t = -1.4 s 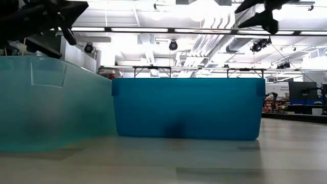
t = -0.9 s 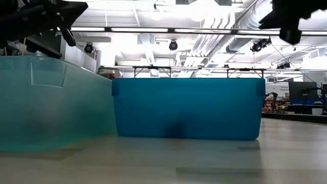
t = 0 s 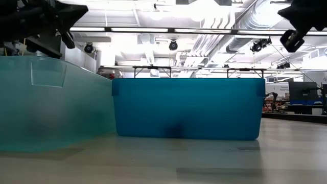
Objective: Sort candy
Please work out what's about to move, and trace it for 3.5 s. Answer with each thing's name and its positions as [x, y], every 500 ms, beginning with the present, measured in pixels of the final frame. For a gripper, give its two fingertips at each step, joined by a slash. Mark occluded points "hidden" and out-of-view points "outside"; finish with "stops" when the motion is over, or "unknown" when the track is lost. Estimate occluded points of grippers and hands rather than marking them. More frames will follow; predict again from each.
robot's left gripper: [90, 11]/[90, 11] [88, 10]/[88, 10] outside [81, 5]/[81, 5] [78, 27]/[78, 27] [81, 39]/[81, 39] stops
robot's right gripper: [277, 16]/[277, 16] [271, 23]/[271, 23] [272, 39]/[272, 39] stops

